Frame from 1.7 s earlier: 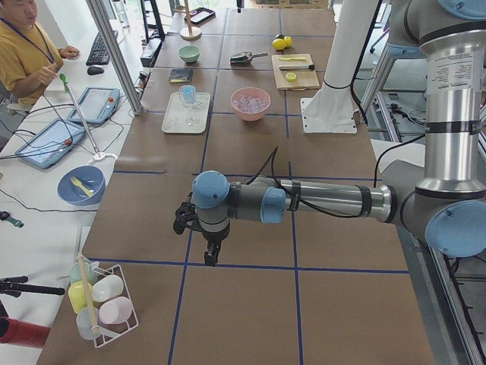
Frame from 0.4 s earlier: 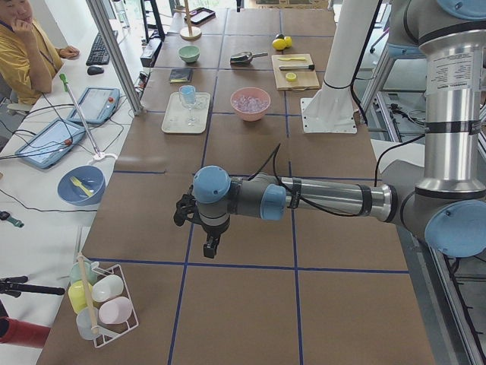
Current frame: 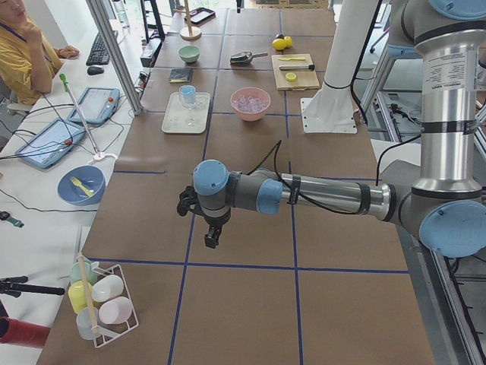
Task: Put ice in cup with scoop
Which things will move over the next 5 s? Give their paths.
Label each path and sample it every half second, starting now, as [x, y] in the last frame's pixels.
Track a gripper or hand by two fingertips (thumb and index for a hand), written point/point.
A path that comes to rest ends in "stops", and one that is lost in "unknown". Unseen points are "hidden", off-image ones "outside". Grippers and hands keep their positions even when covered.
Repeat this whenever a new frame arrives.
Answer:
human hand on the left: [28, 24]/[23, 20] [38, 31]/[38, 30] [47, 39]/[54, 41] [42, 38]/[49, 42] [40, 39]/[46, 43] [38, 38]/[45, 42] [38, 38]/[44, 42] [42, 43]/[49, 47] [50, 55]/[59, 60] stops
human hand on the right: [71, 57]/[78, 53] [65, 62]/[72, 58] [59, 66]/[65, 62] [59, 66]/[65, 62] [58, 66]/[64, 62] [58, 66]/[64, 62] [58, 66]/[64, 62] [57, 66]/[63, 63] [56, 67]/[62, 64] [52, 61]/[59, 59] [48, 54]/[55, 53]
robot's left gripper: [215, 242]/[225, 218] [217, 213]/[230, 192] [218, 179]/[238, 167] [222, 145]/[242, 141] [236, 131]/[254, 129] [239, 126]/[257, 125] stops
robot's right gripper: [243, 14]/[243, 9] [243, 20]/[242, 16] [243, 26]/[242, 22] [250, 34]/[250, 30] [257, 44]/[258, 38] [259, 48]/[260, 42] [262, 54]/[263, 47] [264, 60]/[265, 52] [263, 62]/[263, 56] [262, 59]/[262, 58] [264, 54]/[263, 52]

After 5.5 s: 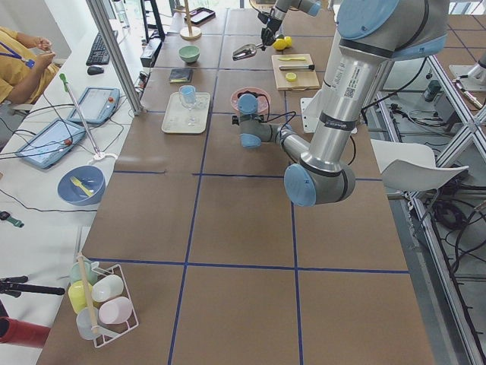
metal scoop: [248, 51] [249, 57] [251, 64] [253, 67] [256, 70] [258, 73] [259, 78] [258, 80] [257, 82] stops
robot's right gripper: [266, 51]/[264, 49] [268, 54]/[266, 52] [268, 58]/[265, 56] [268, 59]/[265, 58] [272, 57]/[269, 55] [272, 57]/[269, 56] [271, 60]/[268, 59] [269, 64]/[266, 62] [269, 63]/[265, 61] [268, 64]/[264, 63] [267, 70]/[263, 69]

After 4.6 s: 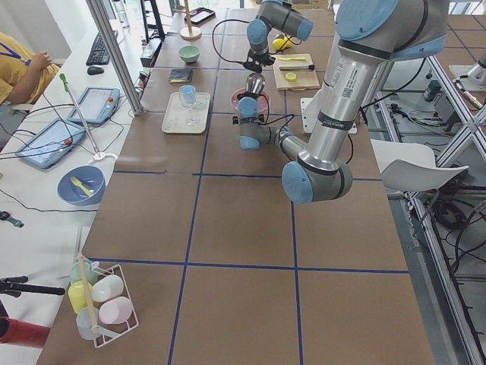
metal scoop: [256, 84] [256, 86] [256, 88] [256, 90] [255, 92] [255, 93] [255, 94] [254, 95] [254, 94] [254, 92] [253, 85]
robot's right gripper: [268, 65]/[264, 64] [267, 71]/[263, 70] [267, 74]/[263, 73] [267, 78]/[264, 77] [267, 81]/[263, 80] [266, 84]/[262, 83] [266, 85]/[263, 84] [266, 86]/[263, 85] [268, 89]/[264, 88] [268, 88]/[265, 87] [268, 83]/[265, 82]

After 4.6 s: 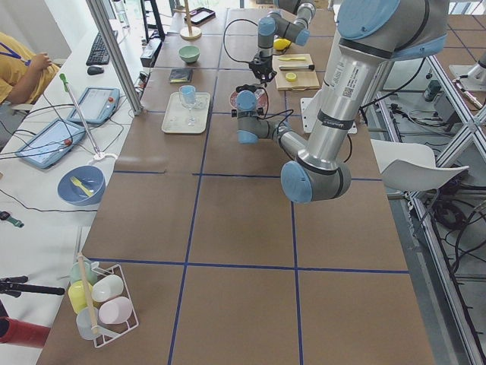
metal scoop: [254, 92] [252, 83] [250, 74] [238, 70] [221, 68] [207, 69] [203, 71] [203, 70] [203, 68] stops
robot's right gripper: [268, 87]/[265, 86] [268, 81]/[265, 80] [268, 67]/[265, 66] [255, 59]/[253, 57] [238, 62]/[236, 60] [230, 67]/[228, 65] [227, 64]/[226, 62] [226, 60]/[224, 58] [227, 56]/[225, 54] [227, 52]/[225, 50] [228, 51]/[225, 49]

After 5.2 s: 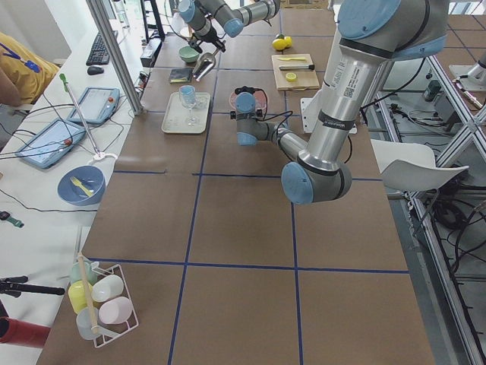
metal scoop: [206, 65] [213, 57] [220, 50] [227, 52] [235, 54] [240, 55] [242, 57] stops
robot's left gripper: [238, 117]/[255, 116] [238, 117]/[256, 116] [238, 117]/[256, 116] [238, 118]/[256, 117] [237, 119]/[254, 118] [236, 119]/[253, 119] [235, 118]/[253, 118] [236, 119]/[253, 118] [234, 120]/[251, 119] [217, 135]/[235, 133] [196, 168]/[215, 163]
robot's right gripper: [228, 51]/[226, 49] [236, 53]/[234, 51] [243, 55]/[243, 52] [248, 60]/[249, 58] [256, 62]/[256, 60] [261, 62]/[261, 60] [264, 63]/[264, 61] [264, 64]/[264, 60] [262, 64]/[263, 55] [255, 51]/[257, 43] [246, 34]/[251, 29]

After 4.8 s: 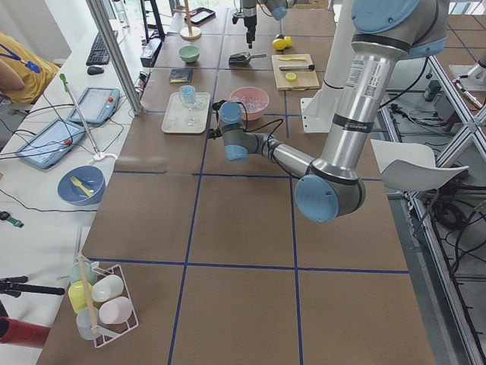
robot's left gripper: [205, 149]/[224, 145] [180, 190]/[202, 188] [158, 224]/[184, 223] [162, 256]/[186, 239] [185, 262]/[198, 234] [188, 271]/[196, 241] [200, 273]/[205, 243] [213, 267]/[217, 239] [218, 260]/[223, 234] [220, 262]/[226, 235] [218, 265]/[223, 237]
robot's right gripper: [250, 41]/[254, 35] [244, 30]/[249, 25] [243, 29]/[248, 24] [243, 28]/[247, 23] [243, 28]/[247, 23] [244, 25]/[247, 19] [246, 14]/[245, 7] [246, 7]/[245, 0] stops

